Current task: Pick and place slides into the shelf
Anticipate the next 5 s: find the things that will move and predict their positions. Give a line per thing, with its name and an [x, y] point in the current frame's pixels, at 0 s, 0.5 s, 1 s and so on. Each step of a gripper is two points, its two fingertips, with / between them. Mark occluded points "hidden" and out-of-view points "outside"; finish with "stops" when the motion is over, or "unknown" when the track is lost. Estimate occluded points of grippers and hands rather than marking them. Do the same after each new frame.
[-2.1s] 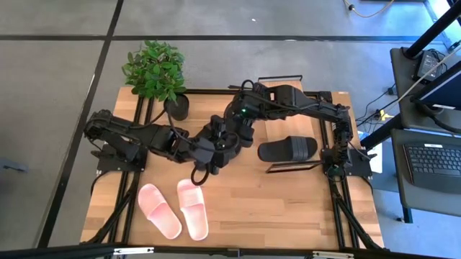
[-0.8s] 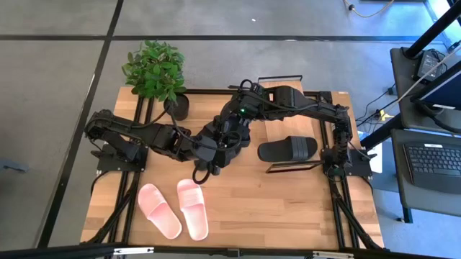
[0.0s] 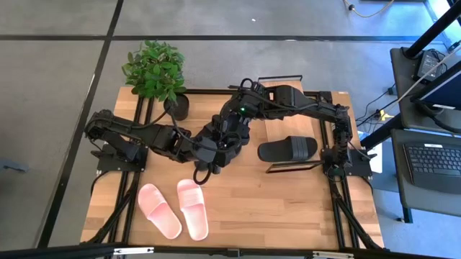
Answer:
black slide with ribbed strap: [234, 124] [235, 124] [235, 121] [235, 118] [245, 116] [263, 114] [272, 112] [283, 116] [286, 120] [287, 124] [287, 124]
robot's left gripper: [238, 136]/[238, 139] [238, 136]/[238, 139] [238, 136]/[238, 139] [238, 133]/[237, 136] [245, 133]/[245, 135] [252, 125]/[250, 128] [250, 115]/[249, 117] [262, 117]/[260, 119] [266, 120]/[264, 122] [266, 125]/[265, 127] [271, 121]/[267, 125]
robot's right gripper: [237, 112]/[238, 111] [238, 113]/[240, 110] [238, 112]/[241, 106] [254, 108]/[260, 94] [278, 99]/[286, 85] [281, 97]/[290, 84] [280, 96]/[290, 85] [280, 96]/[290, 85] [280, 96]/[290, 85] [276, 105]/[286, 93] [277, 104]/[286, 93]

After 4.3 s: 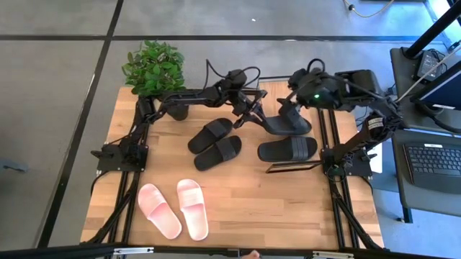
robot's left gripper: [267, 124]/[265, 126] [270, 121]/[267, 125] [270, 121]/[265, 128] [269, 121]/[262, 130] [269, 123]/[260, 132] [268, 112]/[262, 124] [246, 98]/[245, 110] [221, 95]/[223, 108] [220, 101]/[222, 115] stops
robot's right gripper: [278, 100]/[288, 88] [276, 105]/[286, 93] [277, 104]/[286, 92] [277, 104]/[286, 92] [277, 104]/[286, 92] [277, 104]/[286, 92] [279, 105]/[286, 92] [286, 99]/[290, 86] [287, 107]/[287, 95] [292, 116]/[293, 104] [296, 117]/[297, 105]

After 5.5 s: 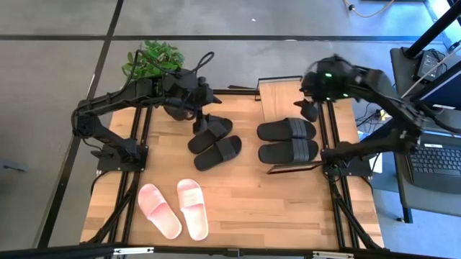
robot's left gripper: [222, 104]/[222, 119] [218, 119]/[217, 135] [196, 141]/[203, 150] [196, 157]/[205, 157] [195, 162]/[204, 161] [194, 167]/[204, 165] stops
robot's right gripper: [294, 103]/[299, 92] [292, 109]/[296, 96] [289, 112]/[292, 99] stops

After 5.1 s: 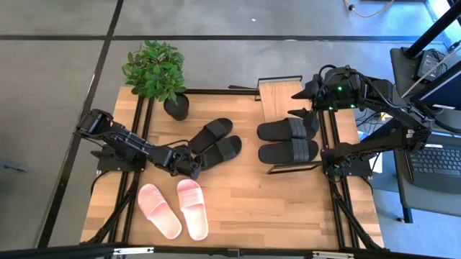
black slide with ribbed strap: [218, 153] [218, 153] [220, 145] [222, 137] [225, 129] [242, 112] [262, 100] [280, 99] [284, 101] [286, 103] [285, 105]
robot's left gripper: [194, 167]/[204, 164] [196, 167]/[203, 165] [199, 166]/[200, 166] [203, 159]/[204, 159] [200, 136]/[201, 136] [214, 116]/[214, 116] [231, 101]/[232, 101] [251, 102]/[251, 102] [258, 104]/[259, 104] stops
robot's right gripper: [288, 112]/[292, 99] [288, 112]/[292, 99] [288, 112]/[292, 99] [288, 112]/[292, 99] [289, 112]/[292, 99] [288, 112]/[292, 99] [300, 112]/[305, 100] [319, 113]/[324, 100] [326, 113]/[331, 100] stops

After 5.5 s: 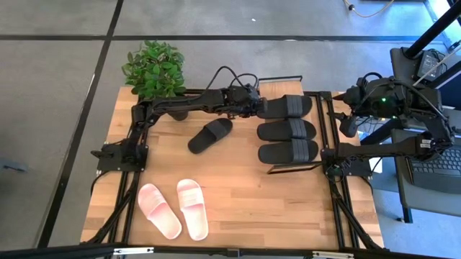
robot's left gripper: [258, 112]/[258, 112] [257, 113]/[260, 113] [256, 115]/[263, 114] [252, 114]/[260, 112] [246, 109]/[254, 108] [240, 106]/[249, 109] [231, 132]/[239, 138] [231, 123]/[239, 129] [226, 117]/[234, 123] stops
robot's right gripper: [326, 114]/[331, 100] [327, 114]/[332, 101] [327, 114]/[332, 101] [327, 115]/[333, 101] [329, 116]/[334, 102] [329, 116]/[334, 102] [320, 114]/[324, 100] [285, 114]/[284, 100] [278, 109]/[278, 97] [279, 113]/[278, 101] [281, 112]/[280, 101]

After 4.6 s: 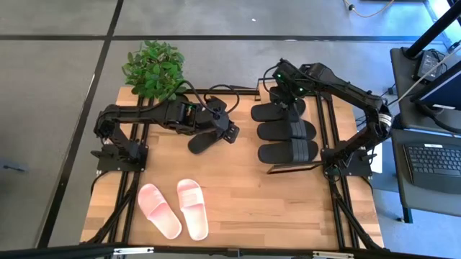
robot's left gripper: [225, 118]/[233, 123] [224, 118]/[232, 124] [224, 118]/[232, 124] [224, 118]/[232, 124] [224, 118]/[232, 124] [224, 118]/[232, 124] [224, 121]/[232, 126] [226, 126]/[233, 134] [204, 146]/[214, 147] [188, 150]/[198, 149] [189, 144]/[199, 145]
robot's right gripper: [278, 114]/[277, 102] [282, 112]/[281, 100] [284, 114]/[283, 102] [285, 113]/[284, 101] [286, 113]/[286, 101] [286, 111]/[285, 99] [288, 108]/[290, 95] [313, 115]/[314, 101] [312, 118]/[312, 104] [303, 124]/[304, 111] [309, 123]/[309, 109]

